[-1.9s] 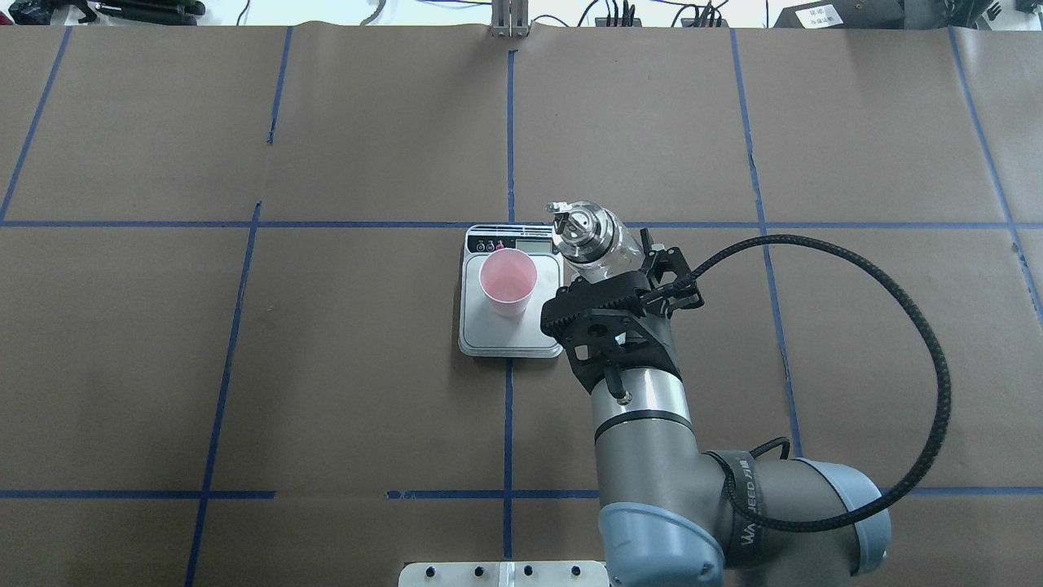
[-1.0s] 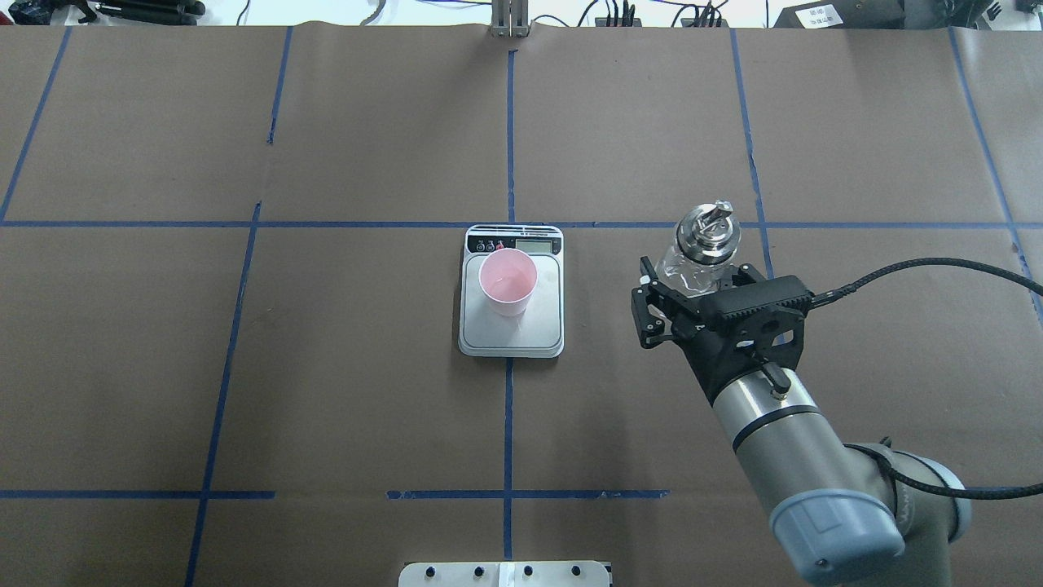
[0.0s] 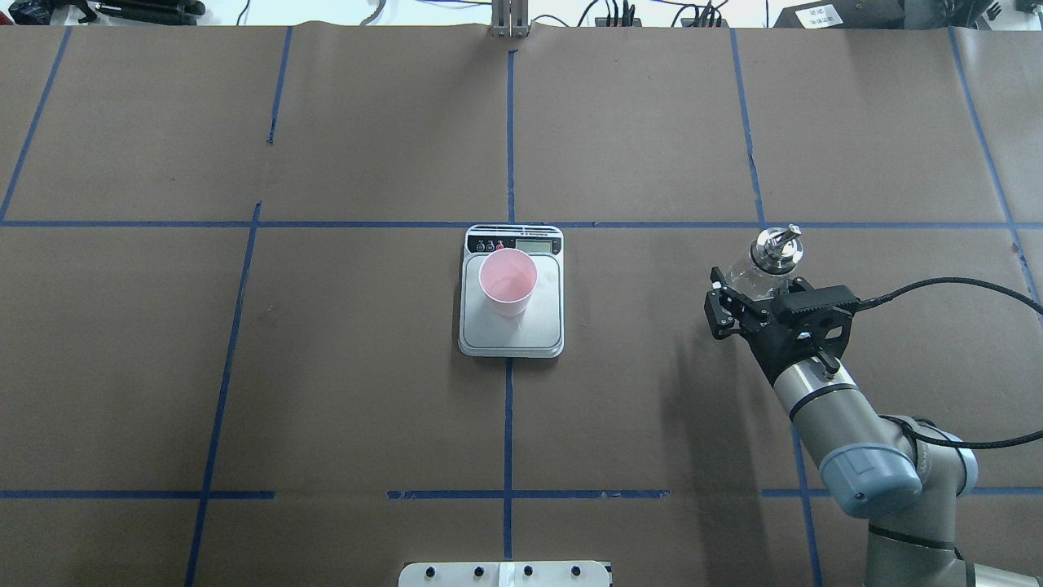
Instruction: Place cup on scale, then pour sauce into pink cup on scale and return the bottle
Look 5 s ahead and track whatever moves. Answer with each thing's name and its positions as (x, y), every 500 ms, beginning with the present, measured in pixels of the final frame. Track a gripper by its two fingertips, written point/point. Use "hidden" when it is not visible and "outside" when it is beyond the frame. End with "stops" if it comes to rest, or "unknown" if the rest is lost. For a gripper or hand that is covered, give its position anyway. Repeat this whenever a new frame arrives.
clear glass bottle with metal spout: (761, 271) (768, 272) (775, 273) (781, 275) stops
black robot gripper: (715, 271)/(785, 276) (724, 271)/(792, 278) (732, 272)/(798, 280) (739, 273)/(802, 283) (742, 274)/(804, 284) (744, 276)/(807, 286) (739, 278)/(817, 286) (741, 282)/(820, 288) (756, 311)/(829, 310) (771, 339)/(839, 332) (792, 359)/(855, 346)

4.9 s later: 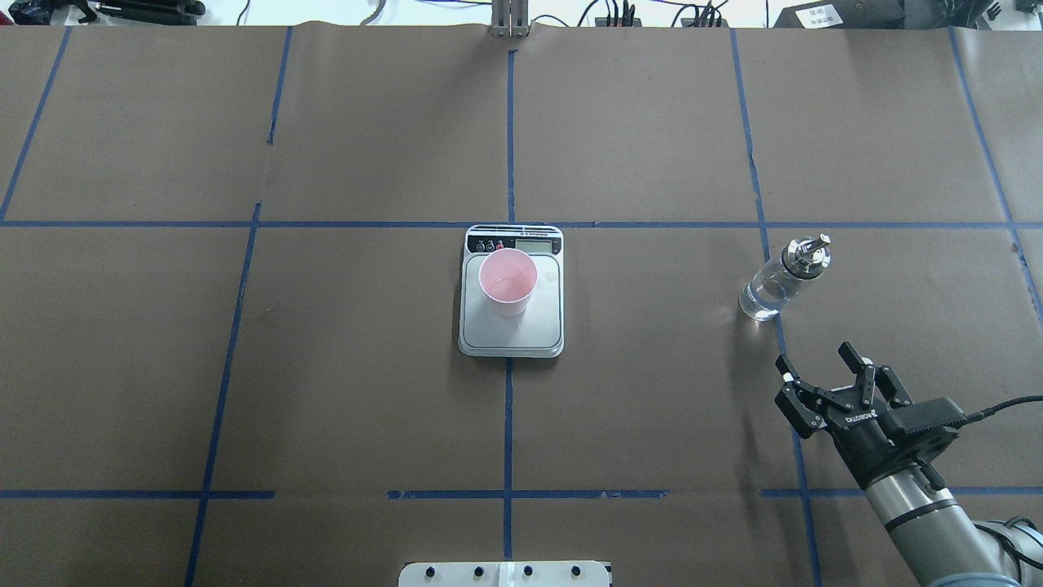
black robot gripper: (782, 362)/(846, 349) (825, 349)/(885, 337) (867, 332)/(922, 321) (895, 277)/(934, 264) (924, 222)/(946, 206) (942, 187)/(953, 171) outside outside outside outside outside

